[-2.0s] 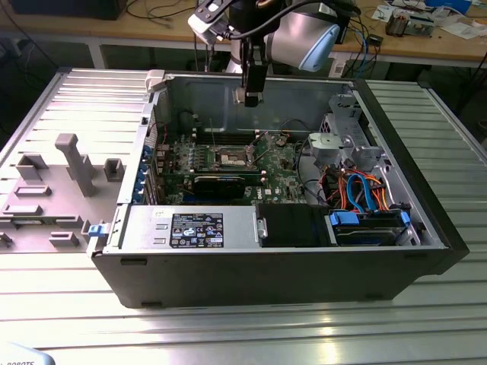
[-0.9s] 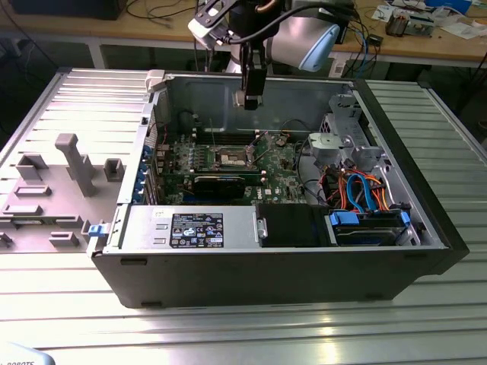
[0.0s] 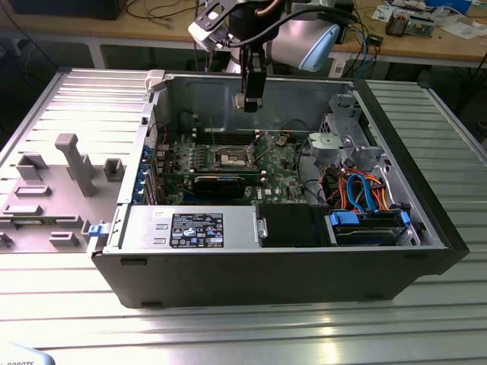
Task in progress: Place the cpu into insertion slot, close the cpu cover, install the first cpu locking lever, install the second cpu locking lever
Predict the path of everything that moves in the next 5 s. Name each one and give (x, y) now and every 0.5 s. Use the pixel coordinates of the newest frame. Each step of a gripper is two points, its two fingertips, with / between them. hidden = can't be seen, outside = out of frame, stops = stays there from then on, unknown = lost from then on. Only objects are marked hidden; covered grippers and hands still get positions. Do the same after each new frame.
silver square CPU: (247, 101) (247, 102) (247, 103) (247, 104) (247, 105) (246, 106) (245, 108) (244, 110) (243, 111) stops
gripper: (250, 111)/(247, 96) (249, 112)/(247, 97) (249, 113)/(247, 98) (249, 114)/(247, 99) (249, 115)/(246, 100) (247, 116)/(245, 102) (247, 117)/(245, 102) (245, 121)/(243, 106) stops

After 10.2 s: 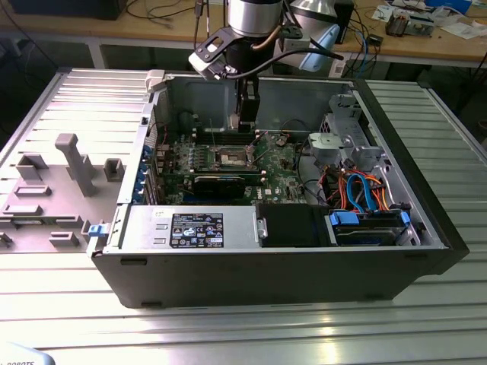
silver square CPU: (242, 122) (242, 122) (242, 123) (241, 124) (241, 126) (241, 127) (241, 129) (241, 131) (241, 134) (241, 137) (239, 140)
gripper: (243, 131)/(241, 117) (243, 131)/(241, 117) (243, 132)/(241, 117) (243, 134)/(241, 120) (243, 135)/(241, 121) (242, 136)/(240, 122) (242, 138)/(240, 124) (243, 140)/(241, 126) (243, 141)/(242, 127) (244, 144)/(242, 130) (240, 150)/(238, 136)

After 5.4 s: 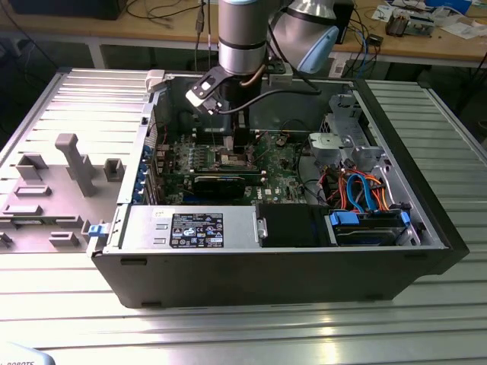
silver square CPU: (237, 143) (236, 148) (235, 150) (233, 152) stops
gripper: (238, 153)/(236, 139) (237, 157)/(236, 143) (236, 159)/(234, 145) (234, 161)/(233, 147) (234, 163)/(233, 149) stops

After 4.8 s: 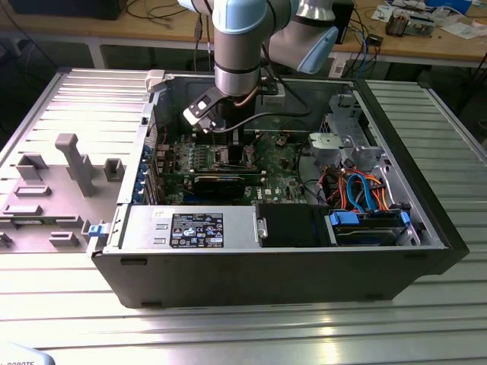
gripper: (234, 165)/(233, 151) (234, 166)/(234, 152) (234, 166)/(234, 152) (235, 166)/(234, 152) (234, 167)/(234, 151) (235, 165)/(234, 149) (235, 161)/(234, 145) (235, 156)/(235, 148) (235, 152)/(235, 151) stops

